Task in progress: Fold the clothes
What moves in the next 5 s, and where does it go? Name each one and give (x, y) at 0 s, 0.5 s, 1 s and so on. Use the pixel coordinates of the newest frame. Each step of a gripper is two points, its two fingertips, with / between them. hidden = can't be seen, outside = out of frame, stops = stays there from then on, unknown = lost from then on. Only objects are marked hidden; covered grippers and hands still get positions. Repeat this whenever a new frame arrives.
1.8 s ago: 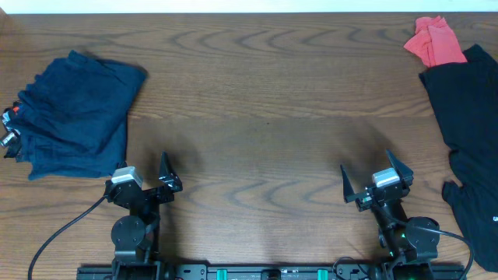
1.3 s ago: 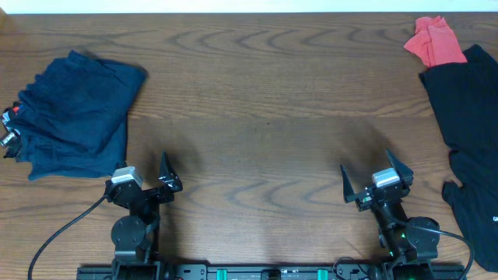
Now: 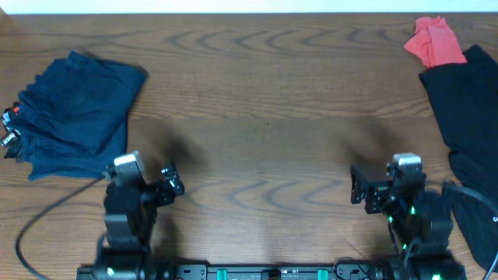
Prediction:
black T-shirt with white logo: (472, 140) (472, 140) (472, 140) (472, 140) (472, 140) (463, 124) (411, 123) (378, 122) (370, 122) stops
pink shirt: (459, 117) (459, 117) (459, 117) (459, 117) (459, 117) (459, 120) (444, 130) (430, 138) (425, 140) stops
robot's left gripper: (134, 163)/(172, 155) (141, 167)/(178, 157) (142, 168)/(178, 158) (142, 168)/(178, 158) (142, 168)/(178, 158) (142, 168)/(178, 158) (142, 165)/(178, 155) (144, 153)/(181, 143) (214, 120)/(243, 123) (262, 129)/(284, 135) (270, 117)/(271, 117)
robot's right gripper: (353, 167)/(394, 163) (366, 164)/(405, 176) (443, 182)/(468, 214) (455, 199)/(469, 222) (455, 205)/(455, 205) (440, 105)/(440, 105) (319, 115)/(319, 115) (293, 109)/(313, 104) (398, 153)/(422, 164) stops

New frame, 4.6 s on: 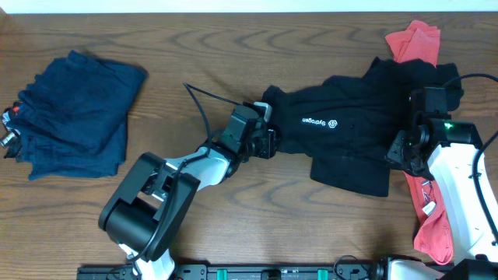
black T-shirt with white logo: (370, 122) (367, 120) (285, 106) (280, 106) (278, 109) (264, 128) (261, 134) stops
pink shirt: (425, 140) (425, 140) (349, 144) (349, 145) (349, 145) (397, 153) (405, 156) (402, 156) (401, 156) (403, 157) (403, 159)
robot's left gripper: (271, 132)/(281, 135) (252, 103)/(253, 103) (166, 88)/(199, 76) (234, 141)/(265, 138) (246, 154)/(248, 154) (189, 160)/(190, 160) (168, 160)/(186, 154) (194, 148)/(218, 143) (229, 163)/(254, 164) (224, 169)/(248, 171) (224, 168)/(248, 171)
robot's right gripper: (397, 156)/(421, 167) (393, 156)/(419, 168) (370, 160)/(394, 167) (322, 168)/(346, 165) (329, 175)/(330, 175) (451, 172)/(452, 173) (433, 140)/(445, 151) (386, 126)/(412, 132) (379, 135)/(404, 138) (380, 143)/(408, 147) (383, 154)/(415, 157)

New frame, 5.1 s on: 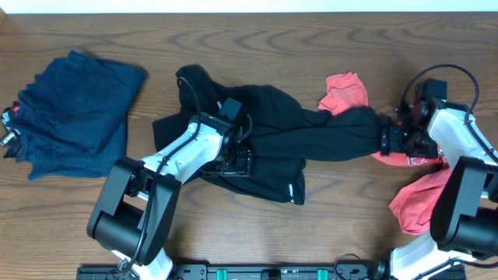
black T-shirt with white logo: (259, 138) (271, 137) (275, 137) (273, 140) (271, 142) (283, 129) (294, 116) (293, 114) (291, 113) (288, 116) (277, 125)
pink shirt: (403, 159) (433, 151) (466, 149) (467, 149) (469, 154) stops
robot's left gripper: (224, 168)/(248, 171) (224, 168)/(248, 170) (224, 168)/(248, 171) (215, 177)/(242, 180) (195, 191)/(223, 195) (195, 189)/(223, 192) (206, 160)/(233, 162) (179, 156)/(209, 152) (212, 172)/(232, 172) (209, 178)/(210, 178) (187, 164)/(188, 164)
robot's right gripper: (384, 150)/(415, 152) (434, 143)/(434, 143) (496, 145)/outside (391, 83)/(412, 87) (302, 117)/(324, 109) (328, 93)/(328, 93) (358, 53)/(388, 53) (383, 109)/(416, 114) (394, 115)/(425, 125) (389, 121)/(417, 131) (365, 142)/(390, 153)

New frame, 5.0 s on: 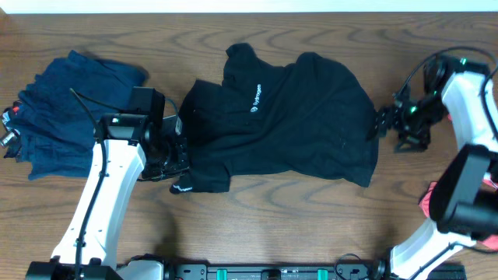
black T-shirt with white logo: (277, 125) (277, 125) (277, 125) (277, 125) (280, 123) (289, 115) (298, 108) (306, 99) (285, 15) (293, 61) (302, 117)
robot's left gripper: (187, 164)/(187, 164) (187, 163)/(188, 163) (187, 163)/(188, 163) (187, 163)/(188, 163) (187, 163)/(188, 163) (198, 156)/(198, 156) (169, 99)/(170, 99) (179, 29)/(179, 29) outside (192, 88)/(193, 88) (209, 192)/(209, 192)
robot's right gripper: (367, 140)/(392, 151) (333, 176)/(355, 187) (331, 168)/(349, 180) (339, 169)/(353, 180) (352, 178)/(352, 178) (386, 138)/(386, 138) (473, 95)/(473, 95) (447, 38)/(447, 38) outside (439, 101)/(439, 101) (418, 187)/(418, 187)

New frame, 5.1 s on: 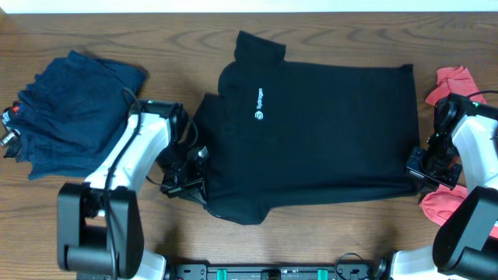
black T-shirt with white logo: (305, 132) (306, 120) (303, 116) stops
robot's left gripper: (206, 198)/(207, 198) (217, 141)/(218, 141) (220, 122)/(221, 122) (213, 146)/(232, 140) (239, 153)/(262, 159) (258, 156)/(272, 164) (264, 142)/(265, 142) (235, 130)/(256, 140) (201, 135)/(221, 136) (214, 125)/(215, 125) (196, 116)/(216, 115)
robot's right gripper: (419, 189)/(419, 189) (415, 156)/(415, 156) (411, 144)/(414, 145) (396, 147)/(418, 158) (388, 165)/(408, 177) (388, 165)/(408, 177) (388, 166)/(408, 177) (387, 167)/(408, 178) stops

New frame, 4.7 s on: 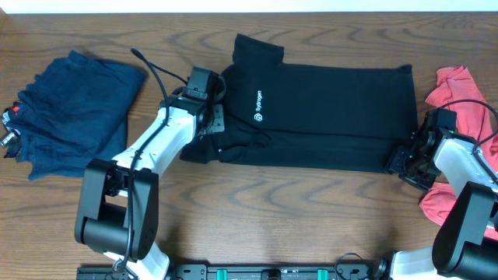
black T-shirt with white logo: (303, 116) (301, 114) (301, 114) (301, 114) (301, 114) (301, 114) (301, 114) (301, 114) (301, 114) (298, 119) (293, 133)
robot's left gripper: (209, 117)/(210, 117) (195, 126)/(214, 125) (211, 120)/(224, 120) (227, 123)/(228, 123) (215, 108)/(229, 108) (249, 110)/(256, 111) (250, 149)/(260, 150) (236, 120)/(254, 122) (194, 115)/(214, 113) (190, 152)/(210, 149) (183, 181)/(204, 178)
robot's right gripper: (388, 171)/(409, 181) (388, 171)/(409, 182) (388, 171)/(409, 182) (388, 171)/(409, 182) (388, 171)/(409, 182) (388, 171)/(409, 182) (388, 172)/(409, 182) (388, 175)/(409, 185) (395, 136)/(417, 145) (387, 165)/(407, 173) (395, 173)/(416, 183)

